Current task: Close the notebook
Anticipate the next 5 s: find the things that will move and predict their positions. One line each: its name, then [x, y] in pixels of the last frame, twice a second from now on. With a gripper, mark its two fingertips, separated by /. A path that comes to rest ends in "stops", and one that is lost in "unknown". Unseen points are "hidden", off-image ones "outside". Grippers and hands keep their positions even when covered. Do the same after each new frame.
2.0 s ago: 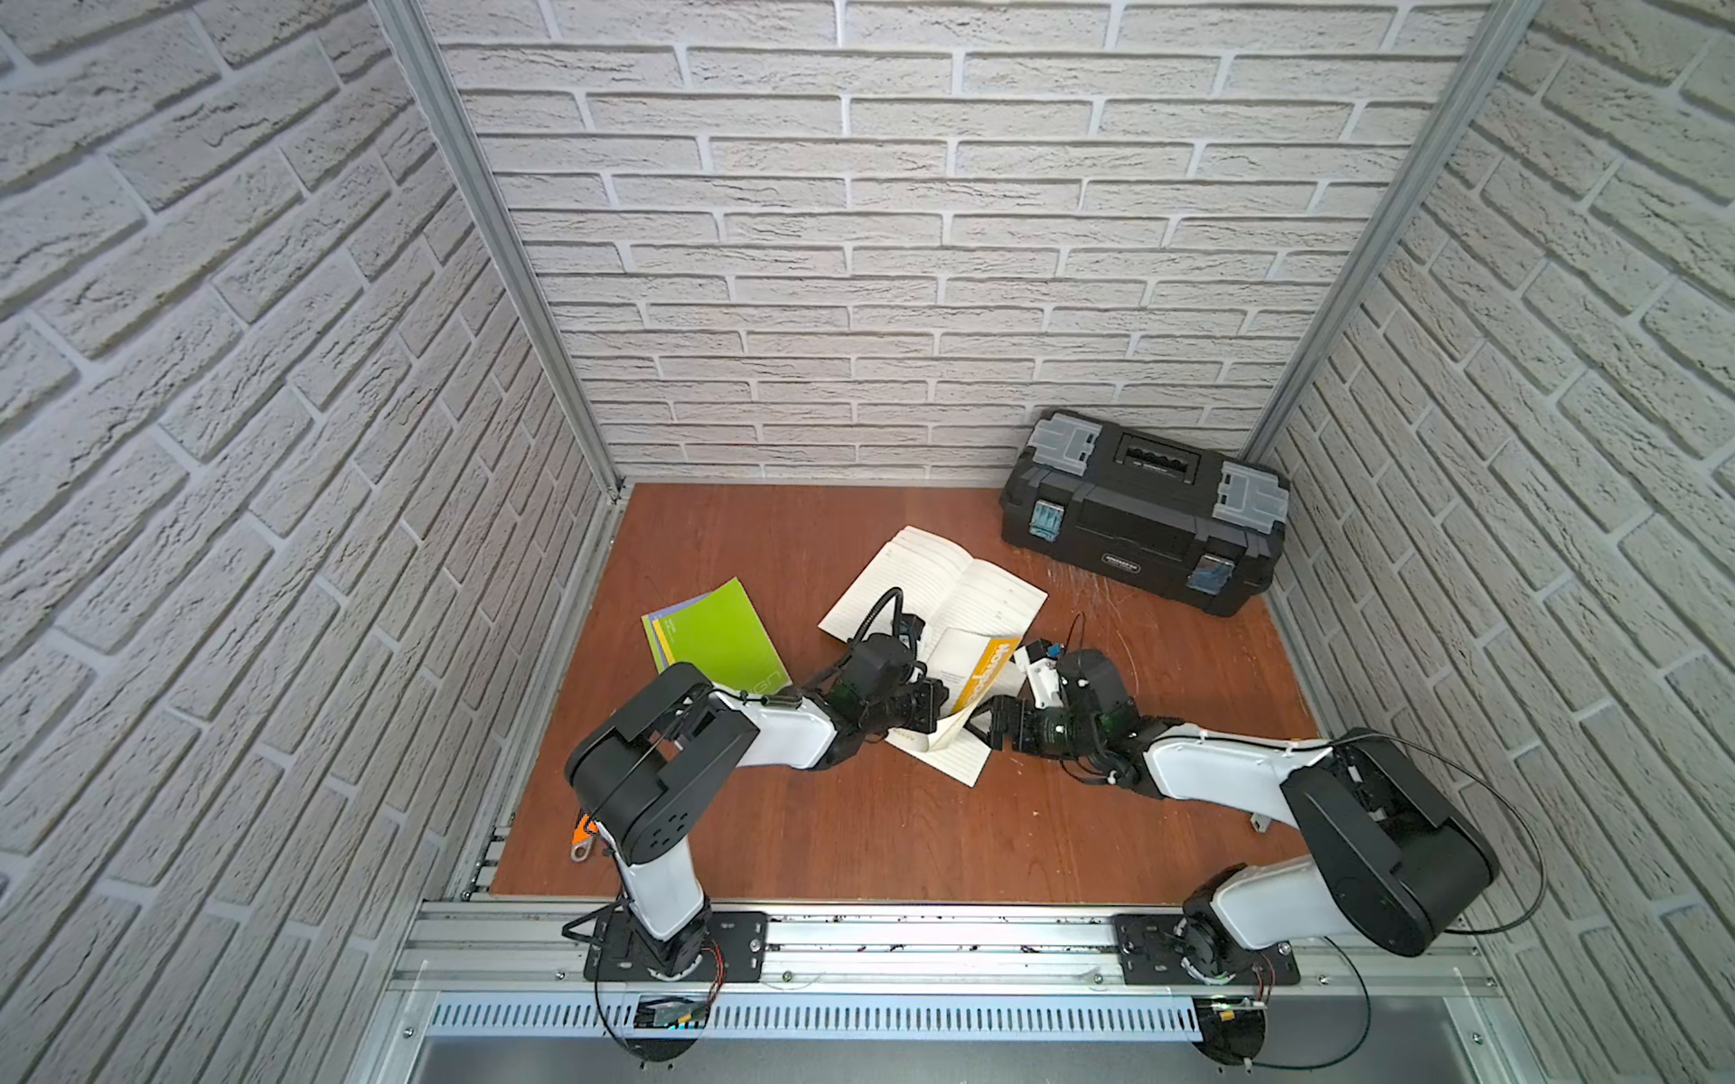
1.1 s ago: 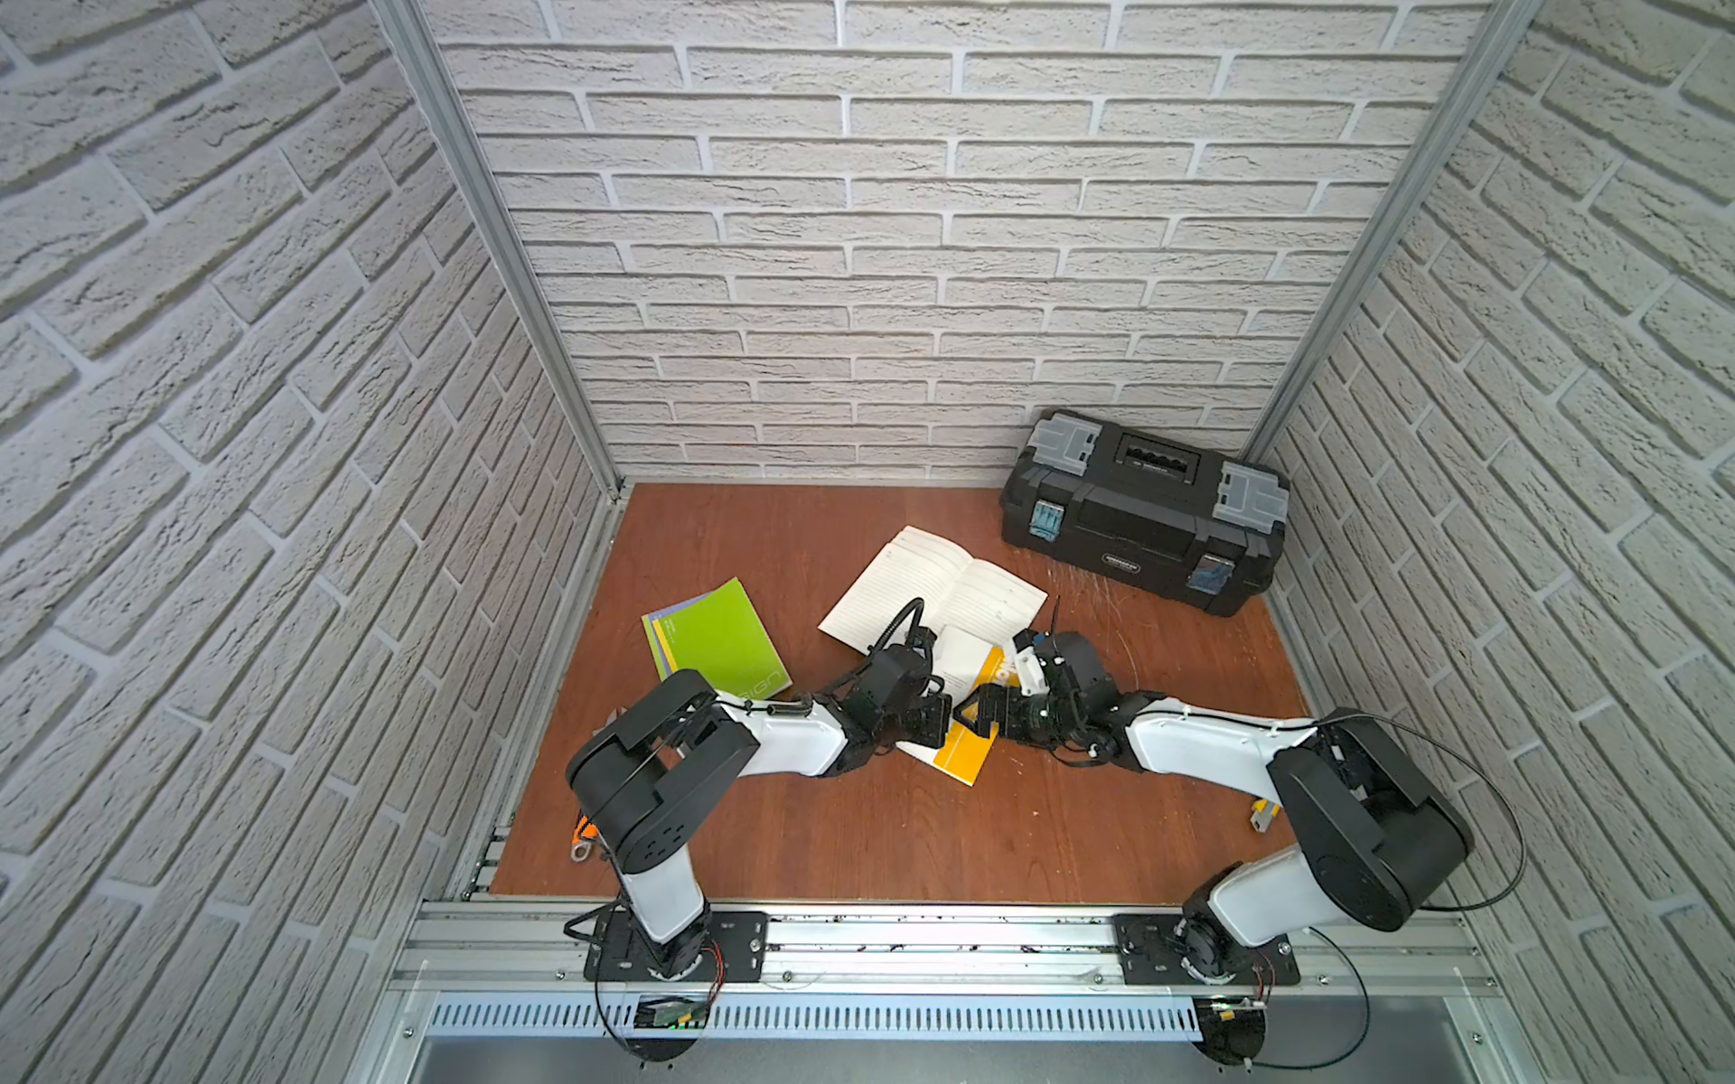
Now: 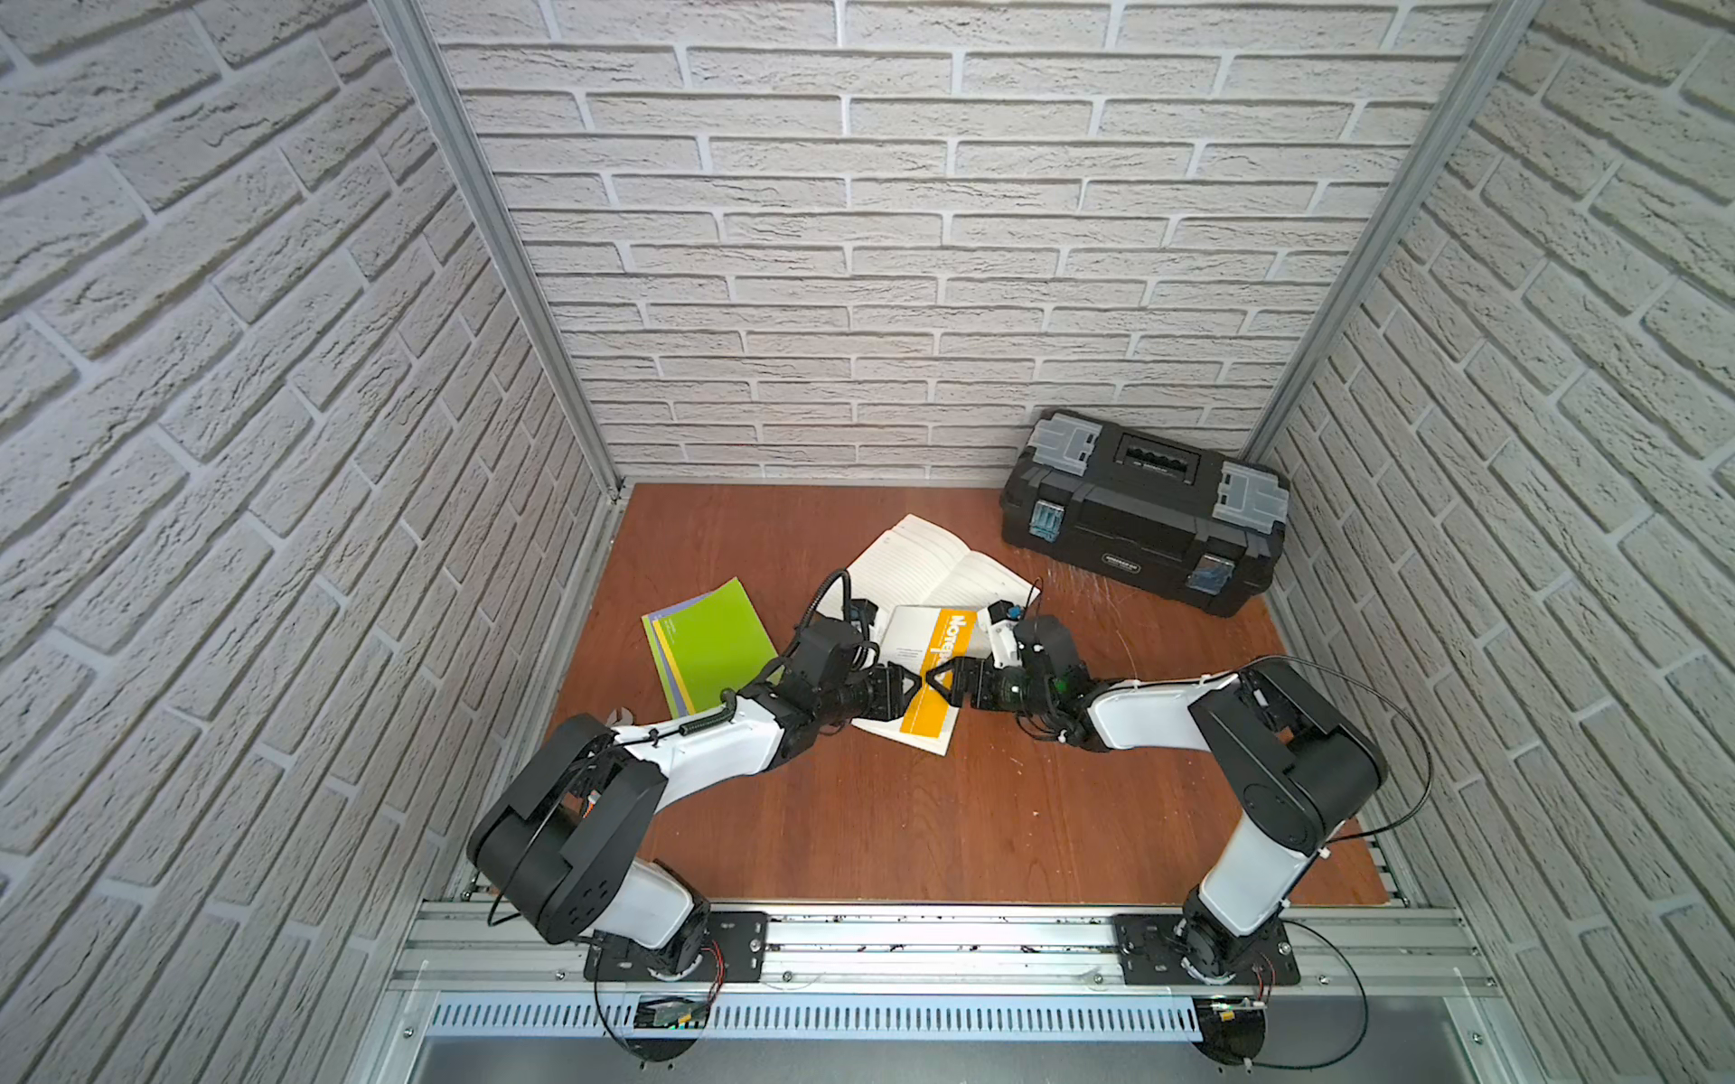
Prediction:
white and orange notebook: [919, 677] [919, 677] [922, 677] [931, 668] [808, 622] [747, 635] [729, 646] stops
robot's left gripper: [894, 680]/[921, 683] [849, 689]/[881, 683] [882, 680]/[884, 678] [902, 668]/[902, 668] [783, 613]/[784, 613] [708, 648]/[709, 646] [654, 677]/[686, 652] [700, 621]/[729, 602] [778, 615]/[803, 597] [802, 623]/[823, 606] [806, 622]/[822, 606]
robot's right gripper: [930, 684]/[971, 689] [931, 683]/[972, 688] [930, 683]/[971, 688] [958, 701]/[1004, 708] [975, 710]/[1027, 716] [958, 713]/[1008, 718] [955, 698]/[1006, 702] [905, 625]/[950, 630] [900, 641]/[945, 648] stops

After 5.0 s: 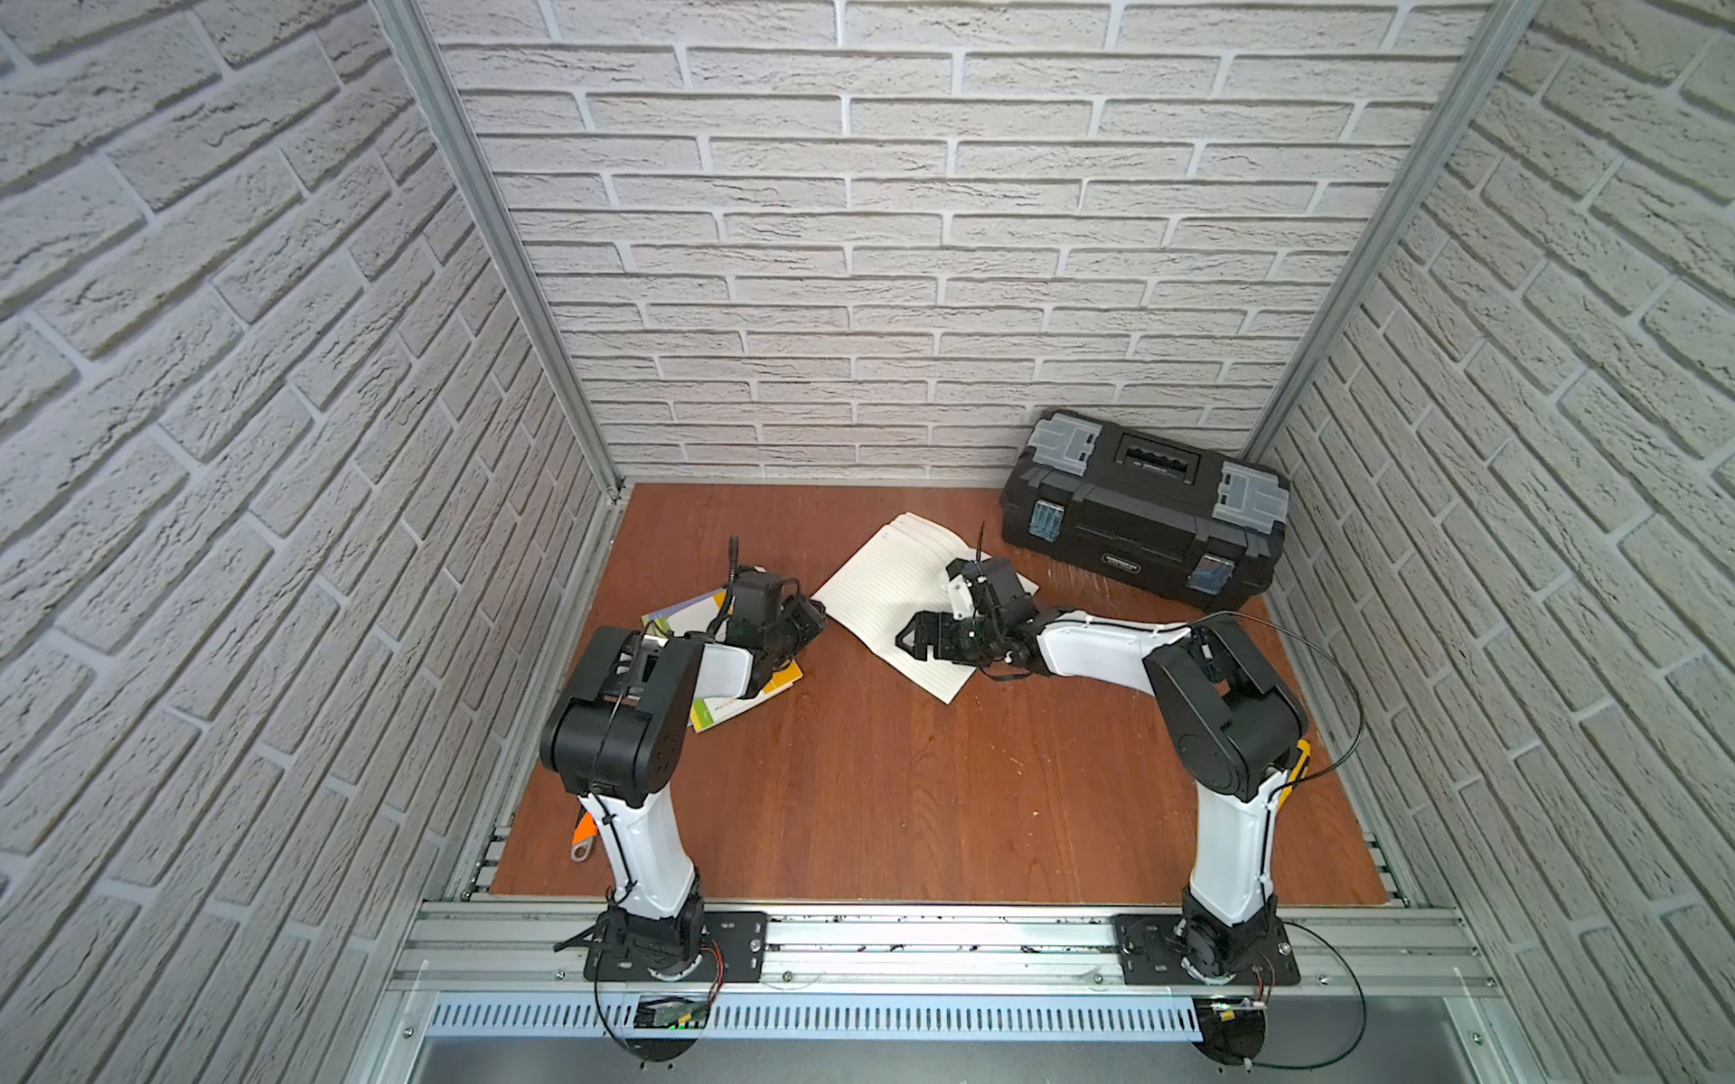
white and orange notebook: [924, 604] [924, 604] [924, 604] [924, 604] [930, 611] [939, 622] [946, 631] [956, 659] [954, 676] [963, 702] [966, 705]
robot's left gripper: [805, 622]/[822, 606] [811, 612]/[825, 598] [817, 594]/[828, 583] [822, 591]/[828, 585] [834, 578]/[834, 578] [854, 593]/[854, 593] [867, 584]/[867, 583] [878, 610]/[879, 609] [871, 625]/[871, 625] [898, 697]/[909, 698] [911, 709]/[927, 711]
robot's right gripper: [897, 640]/[941, 647] [897, 640]/[940, 647] [896, 641]/[939, 647] [896, 640]/[938, 647] [896, 640]/[937, 647] [908, 654]/[951, 660] [921, 651]/[966, 655] [949, 682]/[996, 686] [952, 709]/[997, 716] [950, 706]/[994, 713] [964, 723]/[1008, 729]

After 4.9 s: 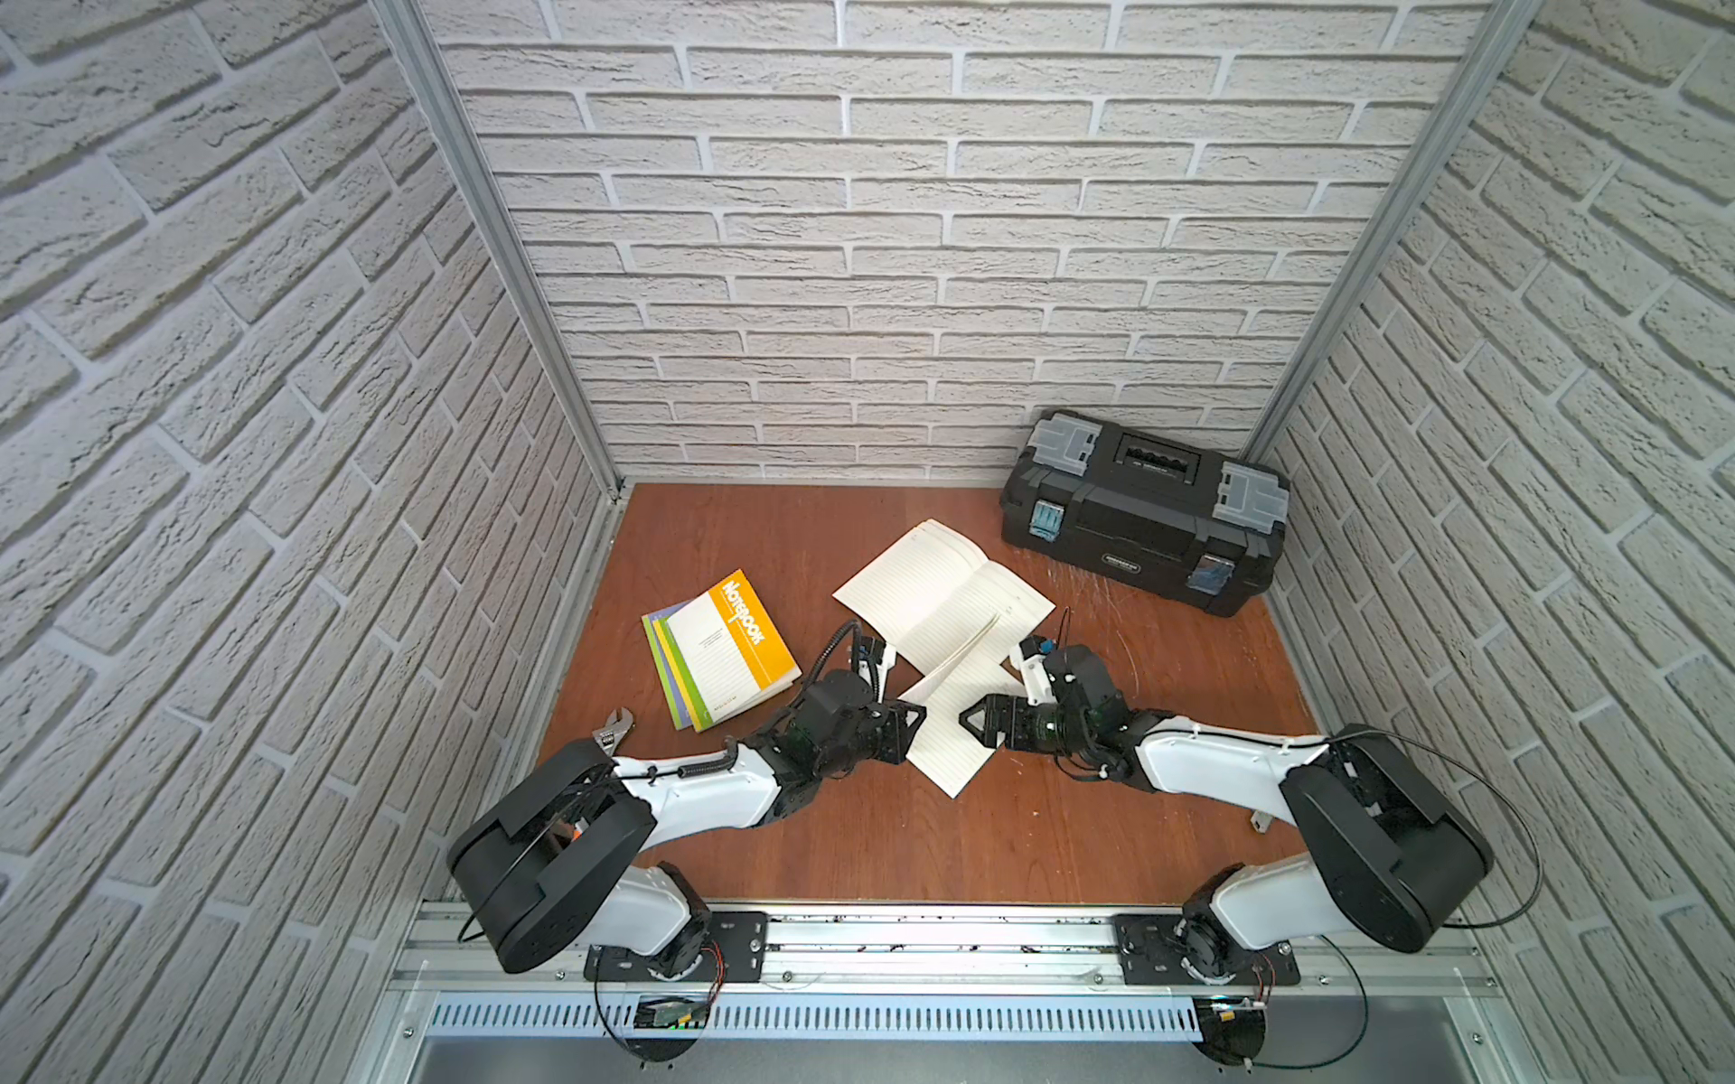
white and orange notebook: [965, 705] [971, 707] [991, 706] [1008, 706] [1020, 712] [1021, 717] [1019, 721] [1014, 724] [1014, 724] [1011, 718] [1006, 710]
robot's left gripper: [909, 709]/[924, 712] [927, 711]/[941, 714] [964, 718]/[992, 735] [981, 732]/[1010, 750] [1009, 751]/[1046, 777] [1013, 756]/[1054, 783] [1008, 760]/[1050, 785] [1000, 760]/[1045, 783] [1000, 760]/[1046, 782] [993, 748]/[1039, 769] [994, 743]/[1039, 762]
robot's right gripper: [960, 719]/[1004, 725] [980, 696]/[1027, 697] [973, 664]/[1022, 664] [996, 662]/[1051, 664] [996, 648]/[1050, 652] [986, 653]/[1037, 658] [969, 647]/[1017, 658] [961, 647]/[1002, 661] [978, 641]/[1024, 655] [1001, 612]/[1047, 629] [1010, 642]/[1030, 673]

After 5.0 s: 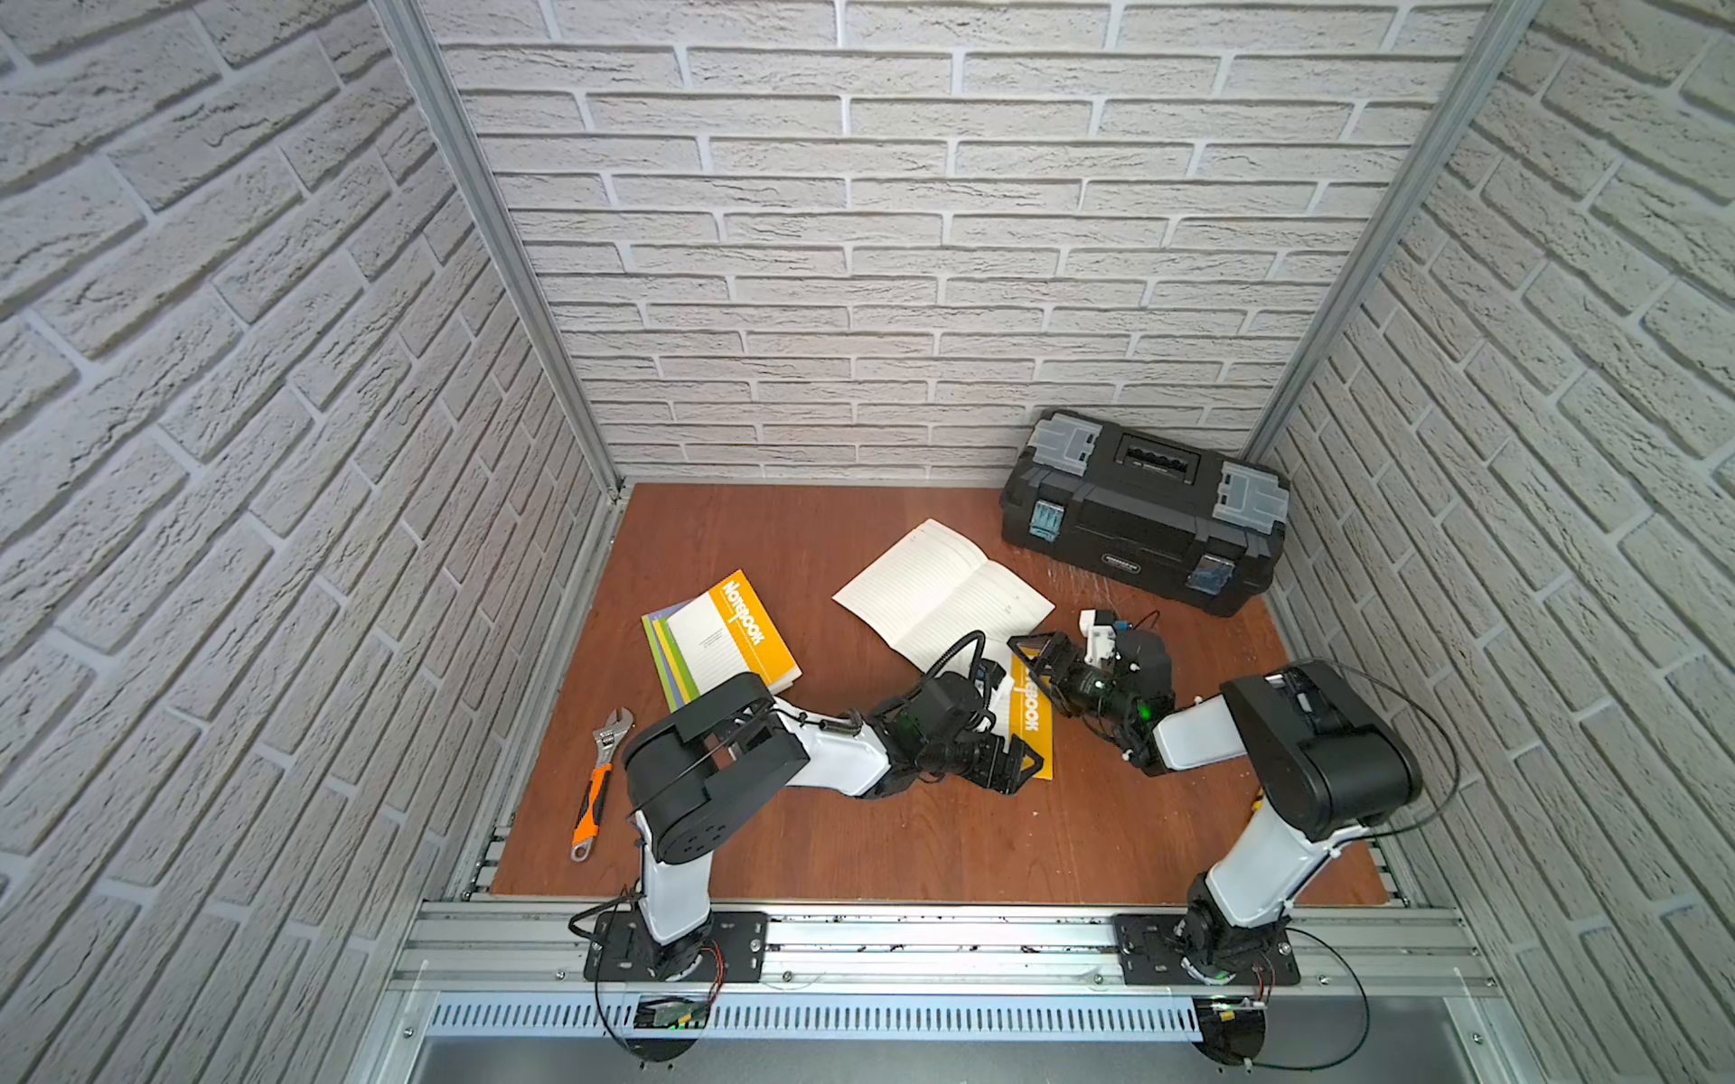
white and orange notebook: [1006, 710] [1000, 710] [998, 705] [998, 705] [1002, 707] [1016, 707] [1010, 668] [887, 602] [777, 589] [738, 613] [716, 642]
robot's left gripper: [994, 743]/[1039, 762] [982, 738]/[1027, 756] [914, 703]/[955, 699] [936, 704]/[964, 692] [960, 720]/[982, 707] [983, 733]/[984, 733] [1001, 709]/[1002, 709] [865, 611]/[866, 611] [753, 618]/[754, 617] [719, 637]/[719, 636] [702, 661]/[703, 660]
robot's right gripper: [1010, 642]/[1030, 673] [1021, 659]/[1048, 690] [1021, 665]/[1051, 693] [1019, 664]/[1049, 692] [1017, 662]/[1046, 689] [1018, 664]/[1048, 691] [1037, 655]/[1076, 679] [1036, 673]/[1077, 697] [1029, 676]/[1068, 698] [1024, 683]/[1061, 705] [1019, 682]/[1054, 704]

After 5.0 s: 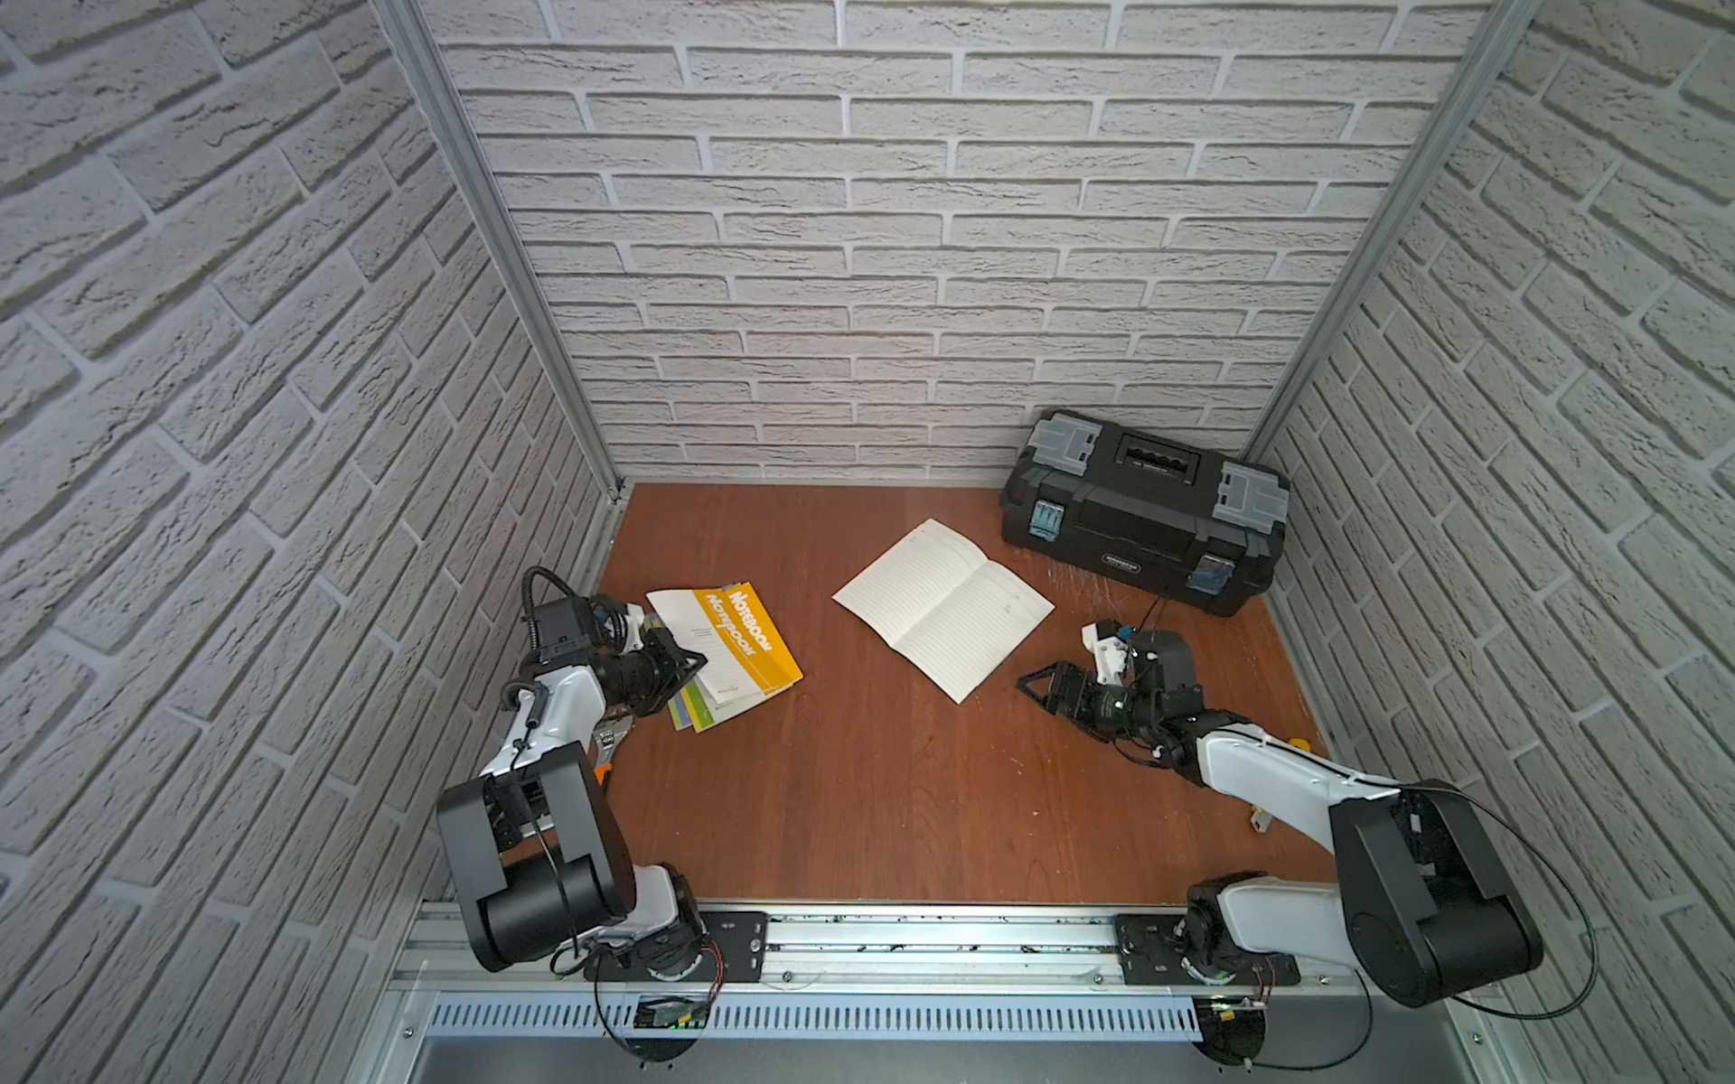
robot's left gripper: [702, 661]/[703, 660] [699, 654]/[700, 653] [723, 651]/[723, 650] [691, 690]/[709, 674] [667, 679]/[705, 658] [692, 681]/[723, 659] [712, 634]/[749, 613] [780, 613]/[806, 590] [808, 607]/[828, 582] [829, 609]/[848, 584] [846, 612]/[861, 590]
robot's right gripper: [1019, 682]/[1054, 704] [1015, 687]/[1047, 708] [1013, 688]/[1046, 709] [1012, 689]/[1045, 711] [1012, 691]/[1044, 713] [1013, 688]/[1047, 711] [1007, 647]/[1043, 668] [961, 622]/[999, 638] [940, 619]/[981, 637] stops

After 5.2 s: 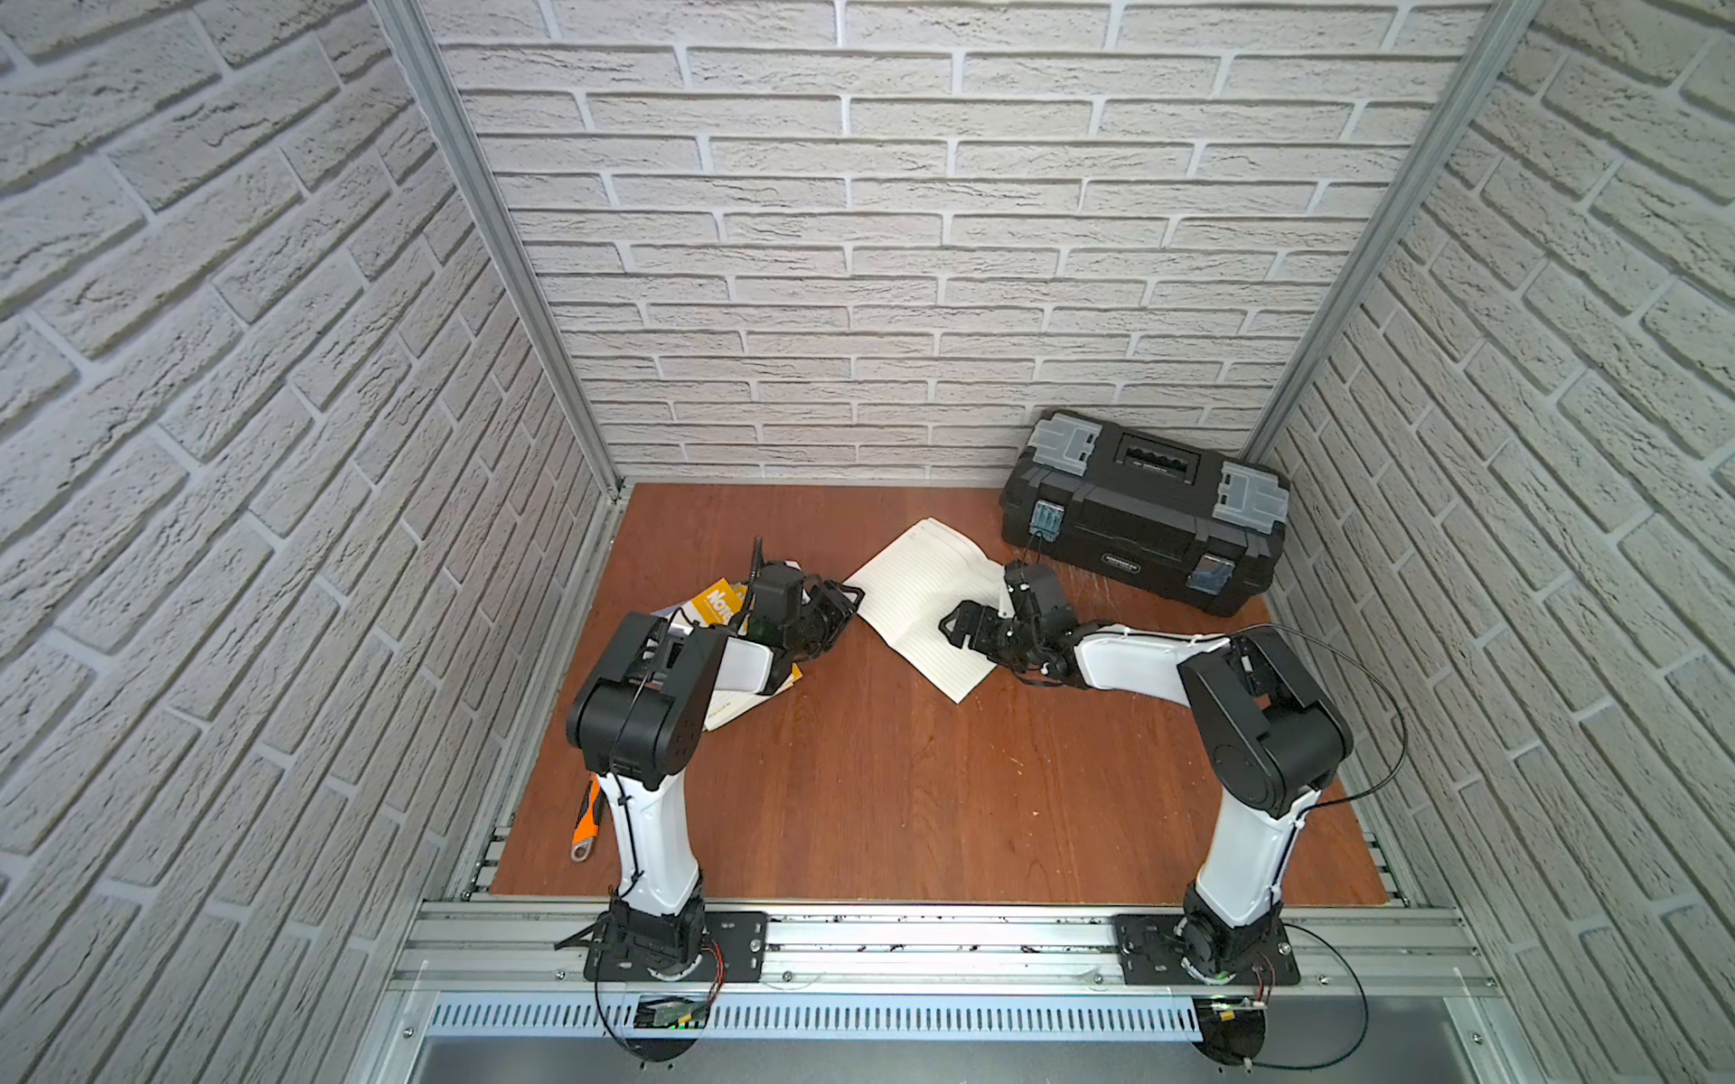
white and orange notebook: [943, 610] [943, 608] [943, 605] [947, 604] [951, 604] [969, 619] [990, 648] [1009, 715] [1017, 710] [1036, 732] [1033, 732]
robot's left gripper: [849, 615]/[864, 593] [853, 610]/[868, 589] [862, 595]/[877, 575] [886, 593]/[902, 574] [900, 584]/[901, 584] [929, 591]/[930, 591] [961, 633]/[963, 633] [970, 685]/[971, 686] [1001, 738]/[1002, 739] [1027, 773]/[1027, 774] [1026, 770]/[1027, 772]
robot's right gripper: [941, 624]/[983, 643] [940, 623]/[982, 642] [940, 623]/[981, 642] [939, 624]/[981, 642] [942, 627]/[983, 645] [965, 607]/[1010, 621] [1009, 610]/[1058, 624] [1068, 611]/[1119, 632] [1054, 626]/[1103, 648] [1041, 643]/[1086, 664] [1037, 704]/[1082, 729]

